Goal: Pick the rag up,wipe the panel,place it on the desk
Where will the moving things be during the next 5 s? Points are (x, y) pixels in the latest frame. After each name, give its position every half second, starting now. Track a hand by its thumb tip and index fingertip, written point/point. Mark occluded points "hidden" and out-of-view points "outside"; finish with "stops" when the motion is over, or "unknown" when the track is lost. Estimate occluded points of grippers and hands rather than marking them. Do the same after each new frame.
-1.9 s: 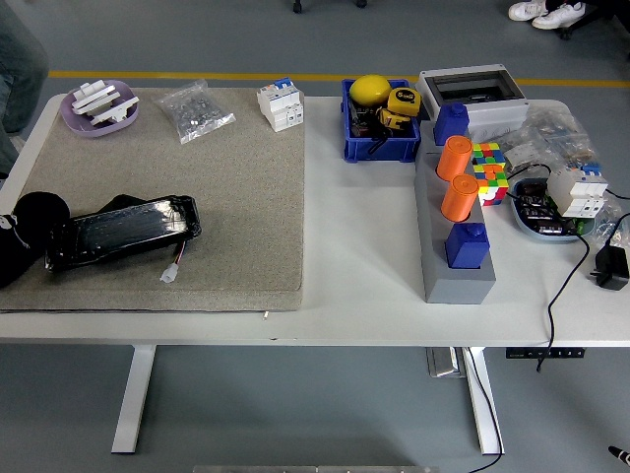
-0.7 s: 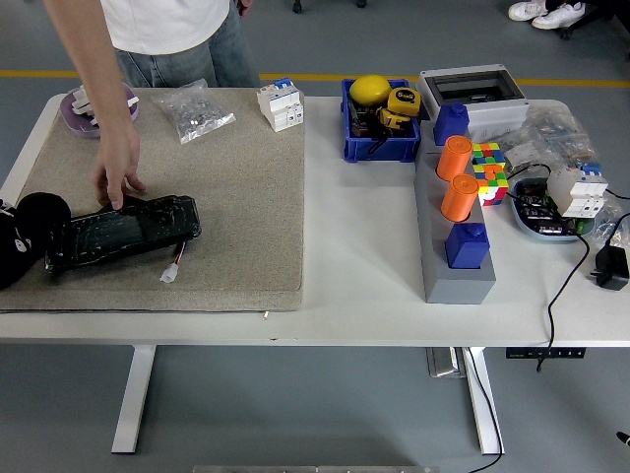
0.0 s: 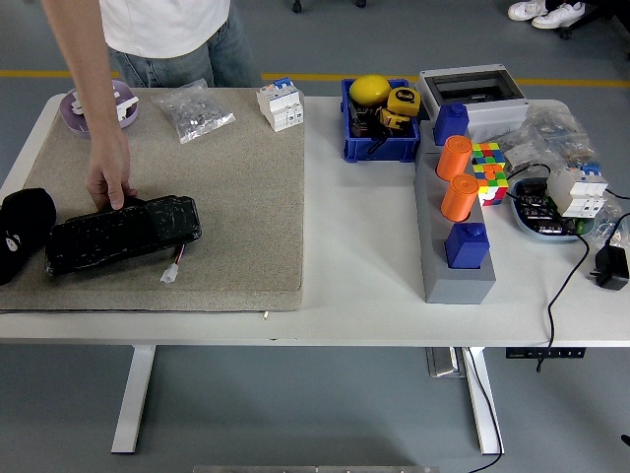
black rag: (14, 235) (1, 207) (14, 238) (35, 245) (62, 239) (101, 233) (139, 230) (165, 230) (174, 229) (130, 228) (81, 231)
left robot hand: (22, 232)/(22, 210) outside (24, 236)/(25, 211) (48, 240)/(49, 215) (76, 234)/(79, 209) (116, 228)/(118, 202) (151, 226)/(156, 200) (176, 227)/(182, 202) (186, 227)/(192, 201) (143, 226)/(146, 198) (93, 230)/(94, 201)

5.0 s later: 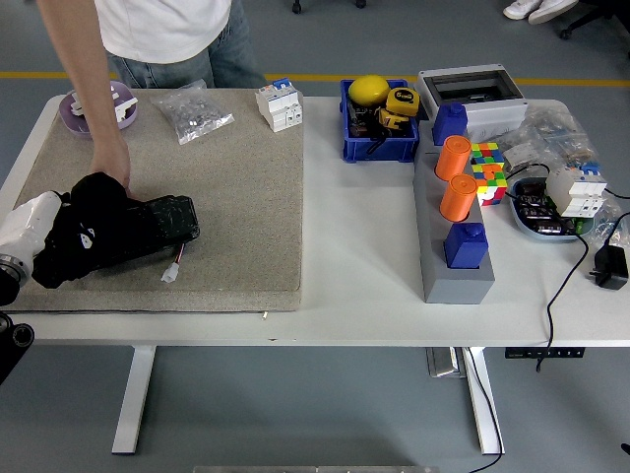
black rag: (81, 231) (34, 239) (33, 244) (58, 241) (107, 233) (152, 230) (168, 227) (141, 229) (93, 234) (47, 242) (45, 243)
left robot hand: (93, 230)/(94, 201) (49, 237)/(48, 208) (45, 242)/(46, 213) (72, 239)/(74, 209) (120, 232)/(125, 203) (162, 230)/(171, 203) (177, 227)/(186, 201) (152, 229)/(158, 201) (105, 235)/(109, 204) (60, 242)/(62, 211) (58, 242)/(61, 212)

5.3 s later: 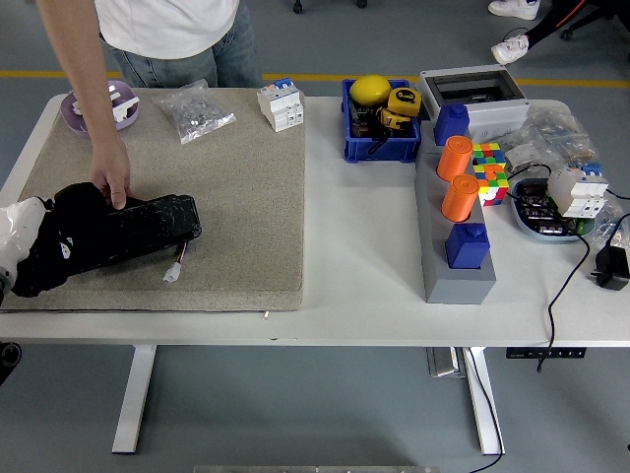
black rag: (59, 240) (111, 230) (156, 230) (169, 228) (143, 229) (91, 236) (42, 243) (6, 242) (8, 235) (13, 230) (17, 230)
left robot hand: (73, 239)/(76, 209) (124, 230)/(127, 200) (166, 231)/(173, 202) (180, 229)/(188, 200) (153, 230)/(160, 201) (103, 238)/(106, 207) (54, 246)/(56, 213) (14, 247)/(15, 216) (16, 240)/(17, 209) (22, 235)/(23, 206) (23, 235)/(24, 207)
human hand on the left: (119, 208)/(131, 194) (121, 206)/(128, 195) (123, 206)/(126, 196) (122, 206)/(124, 196) (120, 207)/(124, 196) (119, 208)/(127, 195) (119, 208)/(125, 197) (121, 206)/(111, 207) (89, 99)/(74, 102) outside outside

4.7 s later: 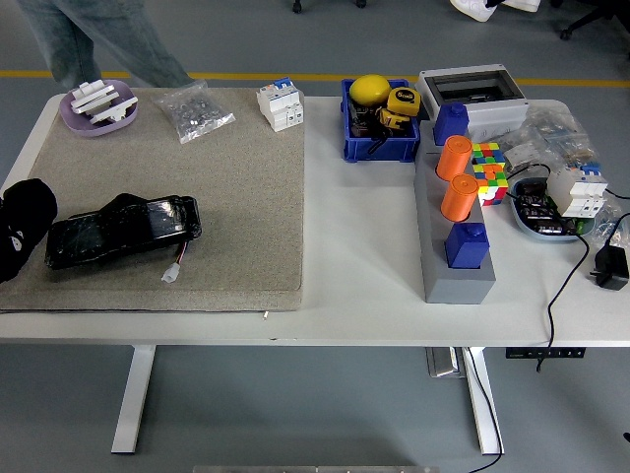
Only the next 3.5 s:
left robot hand: (24, 234)/(25, 205) (23, 236)/(24, 208) (24, 242)/(22, 210) (25, 244)/(20, 206) (23, 245)/(17, 197) (11, 234)/(3, 216) (3, 203)/(0, 217) outside

